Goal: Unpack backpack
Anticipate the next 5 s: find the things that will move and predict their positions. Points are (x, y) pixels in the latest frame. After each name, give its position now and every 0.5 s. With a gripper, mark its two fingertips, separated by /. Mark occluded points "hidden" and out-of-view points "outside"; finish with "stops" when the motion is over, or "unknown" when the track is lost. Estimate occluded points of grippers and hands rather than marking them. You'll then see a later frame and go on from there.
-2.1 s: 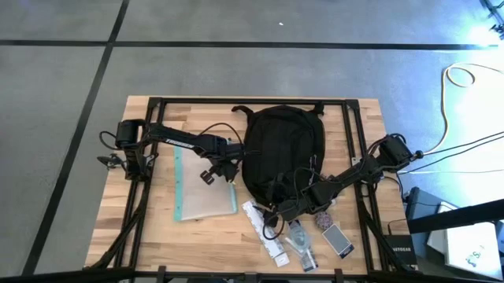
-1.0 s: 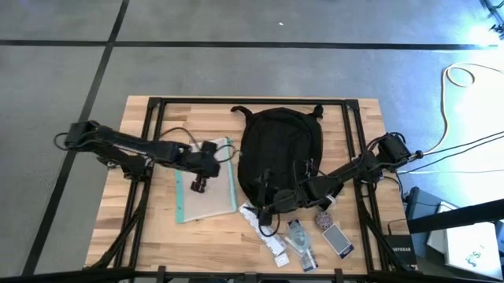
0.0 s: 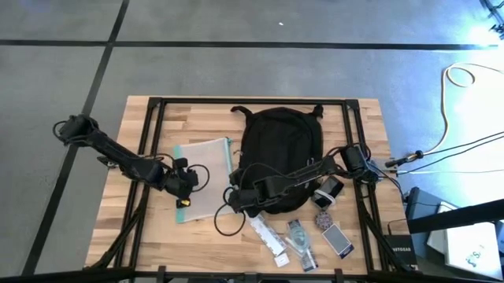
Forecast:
white mesh pouch with teal trim: (205, 180) (204, 180) (198, 179) (196, 179) (195, 178) (195, 173) (197, 164) (198, 159) stops
robot's left gripper: (195, 184)/(195, 184) (199, 186)/(199, 186) (202, 186)/(202, 186) (203, 187)/(203, 187) (204, 183)/(204, 183) (206, 183)/(206, 183) (203, 183)/(203, 183) (203, 176)/(203, 176) (203, 172)/(203, 172) (197, 167)/(197, 168) (196, 164)/(196, 164)
robot's right gripper: (238, 197)/(231, 182) (234, 200)/(225, 186) (221, 202)/(214, 187) (215, 202)/(209, 190) (210, 197)/(209, 197) (206, 183)/(206, 183) (198, 173)/(198, 173) (197, 166)/(197, 166) (195, 167)/(195, 167) (192, 179)/(192, 179) (185, 182)/(185, 182)

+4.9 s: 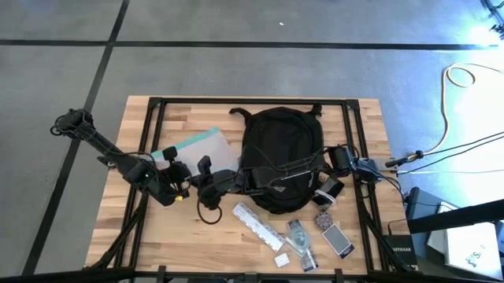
white mesh pouch with teal trim: (198, 162) (202, 151) (206, 146) (206, 147) (206, 150) (206, 150) (208, 148) (208, 148) (207, 152) (204, 153) (203, 156)
robot's left gripper: (196, 165)/(196, 166) (194, 160)/(194, 160) (190, 158)/(190, 158) (195, 166)/(195, 166) (194, 161)/(196, 170) (195, 147)/(201, 162) (195, 145)/(200, 154) (196, 152)/(196, 152) (193, 154)/(193, 154) (193, 157)/(193, 157) (197, 158)/(199, 162)
robot's right gripper: (187, 184)/(187, 184) (185, 167)/(185, 167) (199, 150)/(199, 150) (199, 152)/(199, 152) (197, 153)/(197, 153) (197, 154)/(197, 154) (196, 159)/(196, 159) (200, 162)/(199, 160) (211, 172)/(213, 158) (218, 158)/(220, 150) (215, 158)/(215, 158)

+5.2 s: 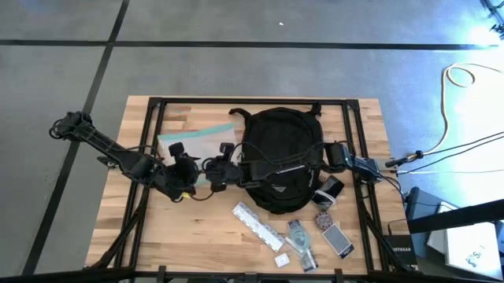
white mesh pouch with teal trim: (202, 156) (197, 167) (200, 167) (205, 168) (209, 170) (213, 172) stops
white packaged ruler: (259, 226) (259, 226) (259, 226) (259, 226) (259, 226) (259, 226) (259, 226) (259, 226) (256, 229) (253, 231) (249, 222)
robot's left gripper: (201, 159)/(204, 168) (200, 155)/(204, 168) (201, 158)/(202, 160) (203, 153)/(203, 153) (203, 154)/(203, 154) (205, 155)/(205, 155) stops
robot's right gripper: (211, 159)/(211, 159) (205, 161)/(205, 161) (204, 165)/(204, 165) (205, 161)/(205, 161) (211, 167)/(211, 164) (240, 200)/(240, 196) (261, 232)/(263, 218) (262, 247)/(266, 226) (261, 244)/(266, 225) (262, 240)/(265, 226) (260, 232)/(261, 218)

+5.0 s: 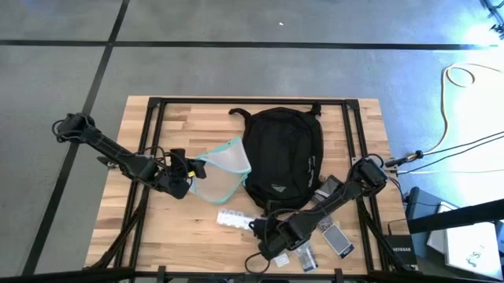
white packaged ruler: (249, 222) (237, 200) (226, 178) (219, 177) (216, 176) (216, 177) (216, 180) (217, 181) stops
robot's right gripper: (260, 232)/(261, 218) (253, 223)/(254, 208) (245, 194)/(248, 181) (231, 193)/(237, 181) (221, 186)/(227, 175) (220, 188)/(227, 175) (217, 196)/(224, 179) (230, 229)/(229, 218) (227, 222)/(227, 222) (228, 218)/(228, 218) (229, 209)/(230, 209)

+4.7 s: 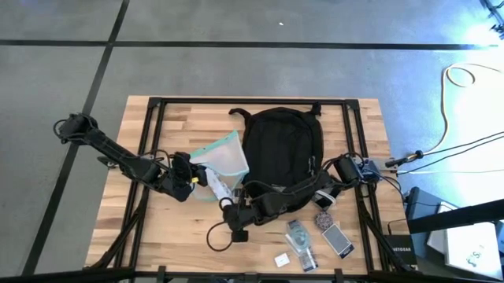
robot's right gripper: (228, 215)/(228, 215) (229, 208)/(229, 208) (226, 206)/(226, 206) (222, 194)/(222, 194) (224, 192)/(224, 192) (239, 201)/(239, 201) (226, 208)/(226, 208) (220, 211)/(220, 211) (233, 206)/(231, 197) (230, 204)/(227, 197) (229, 201)/(228, 199)

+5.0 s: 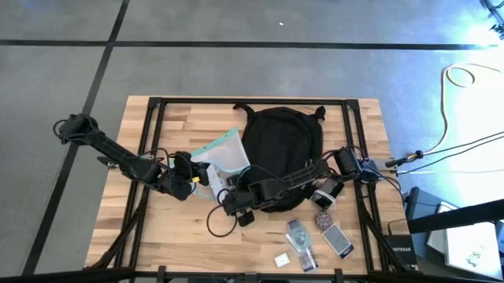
robot's right gripper: (229, 201)/(228, 199) (229, 204)/(229, 204) (226, 202)/(226, 202) (215, 201)/(215, 201) (216, 197)/(216, 197) (230, 207)/(224, 199) (227, 195)/(212, 189) (229, 195)/(216, 194) (221, 197)/(208, 197) (213, 200)/(202, 198) (205, 208)/(196, 203)

